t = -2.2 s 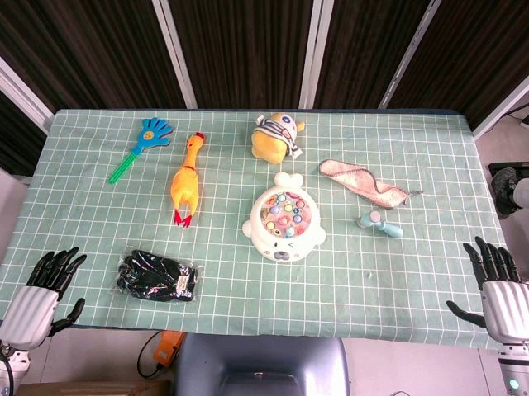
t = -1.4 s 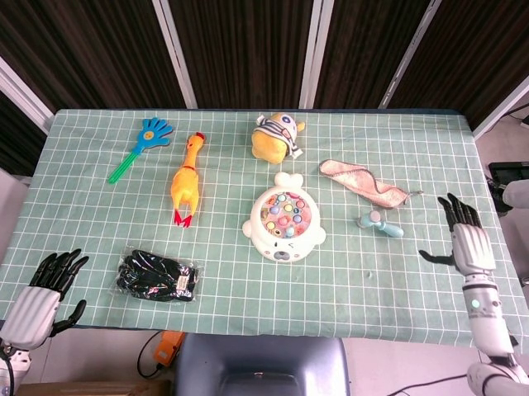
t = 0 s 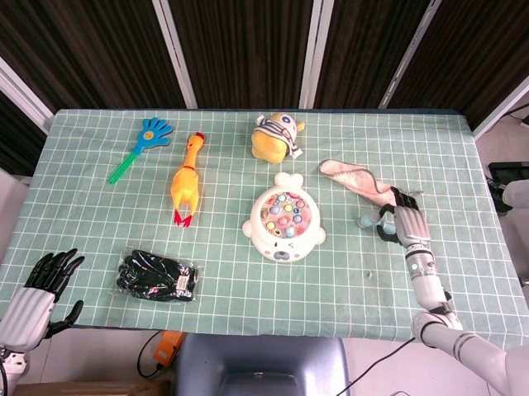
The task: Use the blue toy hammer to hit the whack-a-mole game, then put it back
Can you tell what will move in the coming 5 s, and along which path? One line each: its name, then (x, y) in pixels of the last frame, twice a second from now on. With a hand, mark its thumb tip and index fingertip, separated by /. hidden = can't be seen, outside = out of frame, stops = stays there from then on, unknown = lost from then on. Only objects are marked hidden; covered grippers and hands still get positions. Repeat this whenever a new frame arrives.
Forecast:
light blue toy hammer: (379, 224) (379, 224) (379, 224) (380, 222) (380, 221) (380, 221) (379, 221) (373, 214) (346, 204) (306, 207) (300, 216)
left robot hand: (81, 301)/(84, 257) (80, 301)/(83, 257) (79, 301)/(83, 257) (79, 301)/(82, 256) (79, 300)/(81, 256) (79, 300)/(82, 256) (79, 299)/(82, 255) (78, 299)/(81, 255) (76, 299)/(78, 255) (71, 299)/(72, 254) (69, 299)/(70, 253)
right robot hand: (379, 226)/(380, 215) (376, 226)/(379, 215) (375, 226)/(379, 215) (375, 226)/(380, 216) (374, 226)/(382, 220) (373, 225)/(382, 220) (372, 226)/(381, 221) (366, 219)/(376, 213) (342, 209)/(351, 202) (308, 214)/(311, 204) (302, 224)/(301, 211)

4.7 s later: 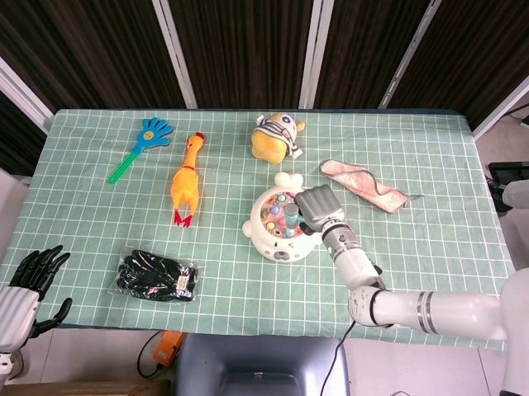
light blue toy hammer: (298, 215) (301, 216) (296, 221) (296, 223) (297, 217) (294, 217) (293, 209) (285, 205) (288, 212) (325, 230) (367, 246)
left robot hand: (69, 299)/(69, 253) (69, 299)/(70, 253) (69, 299)/(69, 254) (69, 300)/(69, 255) (69, 300)/(69, 255) (68, 300)/(68, 254) (68, 299)/(68, 254) (68, 298)/(68, 253) (69, 296)/(69, 250) (73, 297)/(74, 252) (78, 297)/(81, 253)
right robot hand: (301, 224)/(301, 211) (303, 225)/(302, 211) (299, 230)/(297, 216) (300, 233)/(298, 219) (301, 226)/(298, 211) (296, 226)/(294, 211) (296, 218)/(294, 204) (288, 215)/(286, 200) (290, 220)/(288, 206) (324, 236)/(323, 220) (363, 251)/(364, 235)

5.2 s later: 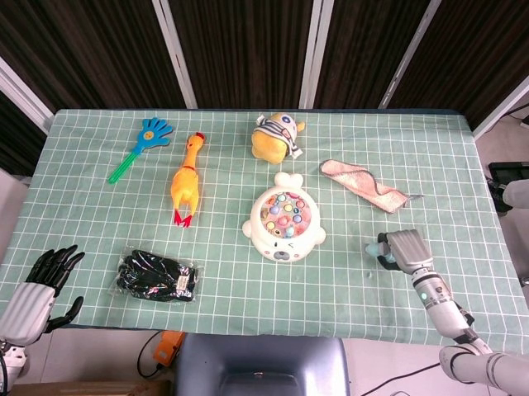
light blue toy hammer: (385, 252) (384, 252) (386, 256) (387, 258) (388, 257) (390, 257) (393, 253) (396, 249) stops
right robot hand: (379, 257)/(381, 242) (377, 256)/(381, 243) (383, 261)/(384, 247) (387, 263)/(386, 249) (389, 262)/(387, 248) (391, 262)/(388, 247) (388, 258)/(390, 242) (388, 253)/(393, 237) stops

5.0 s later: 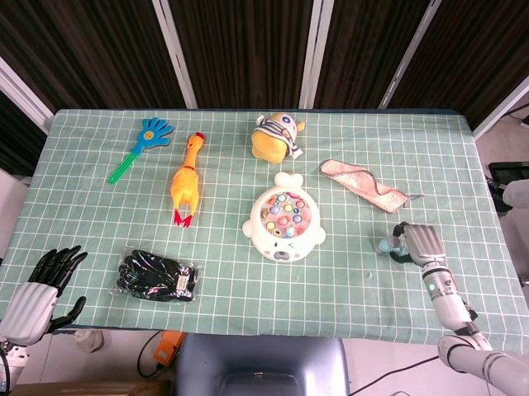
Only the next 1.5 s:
right robot hand: (391, 252)/(396, 236) (393, 257)/(398, 237) (400, 255)/(405, 216) (433, 293)/(451, 238)

